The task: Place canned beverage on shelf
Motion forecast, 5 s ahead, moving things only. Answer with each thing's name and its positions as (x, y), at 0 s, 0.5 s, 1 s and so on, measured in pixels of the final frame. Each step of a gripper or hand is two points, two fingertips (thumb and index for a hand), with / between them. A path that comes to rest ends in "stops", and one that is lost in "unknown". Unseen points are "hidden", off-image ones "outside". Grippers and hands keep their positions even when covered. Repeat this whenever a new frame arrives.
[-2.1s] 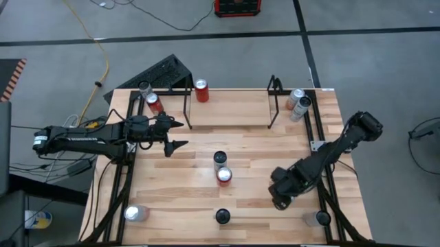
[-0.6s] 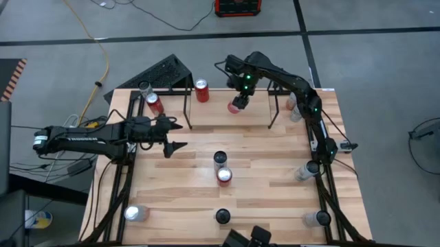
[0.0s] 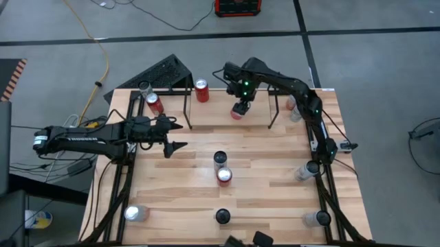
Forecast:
human hand: outside outside outside outside outside (250, 246)/(264, 237) (242, 246)/(258, 233) (241, 246)/(262, 233) (228, 243)/(266, 240) (223, 241)/(236, 245) (224, 241)/(237, 245)
robot's right gripper: (243, 113)/(248, 104) (244, 112)/(249, 102) (244, 112)/(249, 102) (244, 113)/(250, 102) (247, 106)/(252, 94) (249, 109)/(242, 96) (251, 110)/(243, 98) (252, 114)/(246, 102) (244, 113)/(244, 101) (230, 110)/(239, 103) (231, 112)/(239, 104)

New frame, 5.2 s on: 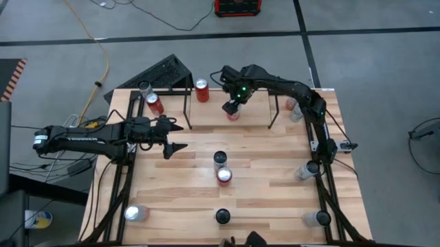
silver and pink can: (234, 110) (234, 108) (234, 108) (234, 108) (231, 107) (227, 104) (222, 101) (222, 97) stops
robot's right gripper: (230, 112)/(240, 103) (228, 100)/(237, 90) (247, 104)/(252, 96) (246, 113)/(246, 113) (233, 102)/(233, 102) (232, 105)/(232, 105) (221, 105)/(221, 105) (220, 97)/(220, 97) (220, 88)/(220, 88) (230, 92)/(230, 92) (227, 96)/(227, 96)

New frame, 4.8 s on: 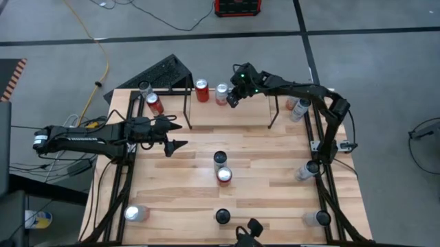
robot's left gripper: (183, 126)/(188, 141) (183, 126)/(188, 141) (183, 126)/(188, 141) (183, 126)/(188, 141) (183, 127)/(188, 141) (183, 127)/(188, 141) (179, 125)/(184, 140) (177, 122)/(181, 139) (180, 126)/(185, 141) (192, 129)/(196, 143) (199, 126)/(202, 139)
robot's right gripper: (228, 95)/(228, 95) (224, 99)/(224, 99) (220, 95)/(220, 95) (220, 95)/(220, 95) (221, 93)/(221, 93) (221, 92)/(221, 92) (227, 103)/(227, 103) (253, 120)/(253, 120) (254, 119)/(254, 119) (246, 123)/(246, 123) (252, 126)/(252, 125)

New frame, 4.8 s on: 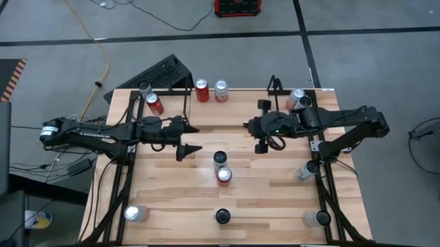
robot's left gripper: (200, 130)/(202, 146) (198, 126)/(200, 133) (192, 127)/(192, 127) (185, 128)/(185, 128) (186, 130)/(186, 130) (185, 130)/(185, 130) (184, 130)/(184, 130) (176, 129)/(176, 129) stops
robot's right gripper: (244, 126)/(244, 126) (264, 121)/(264, 121) (271, 114)/(271, 114) (270, 102)/(270, 102) (271, 99)/(271, 99) (273, 96)/(273, 96) (270, 98)/(270, 98) (270, 95)/(270, 95) (268, 96)/(268, 96) (277, 92)/(277, 92) (277, 97)/(279, 95)

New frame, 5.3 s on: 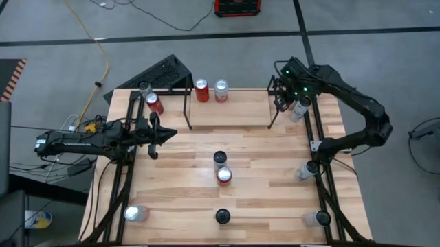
white can with black lid: (300, 109) (300, 109) (300, 109) (300, 109) (299, 110) (297, 110) (292, 100) (282, 81) (266, 81) (253, 93) (244, 103)
robot's right gripper: (281, 100)/(285, 96) (294, 95)/(305, 89) (296, 102)/(309, 95) (299, 107)/(310, 99) (298, 110)/(308, 102) (297, 110)/(305, 105) (293, 105)/(301, 100) (294, 75)/(304, 71) (265, 87)/(272, 80) (249, 103)/(253, 95) (250, 101)/(255, 92)

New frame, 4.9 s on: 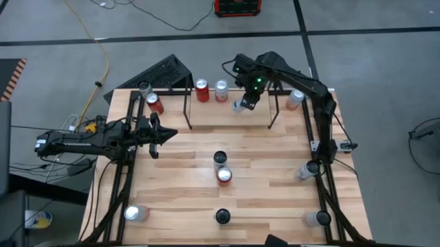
white can with black lid: (243, 102) (248, 105) (253, 109) stops
robot's right gripper: (249, 102)/(254, 93) (258, 101)/(262, 93) (262, 109)/(266, 101) (262, 110)/(266, 102) (262, 111)/(266, 101) (262, 111)/(266, 101) (255, 109)/(259, 99) (254, 110)/(258, 100) (252, 111)/(257, 97) (251, 103)/(260, 88) (252, 101)/(266, 90)

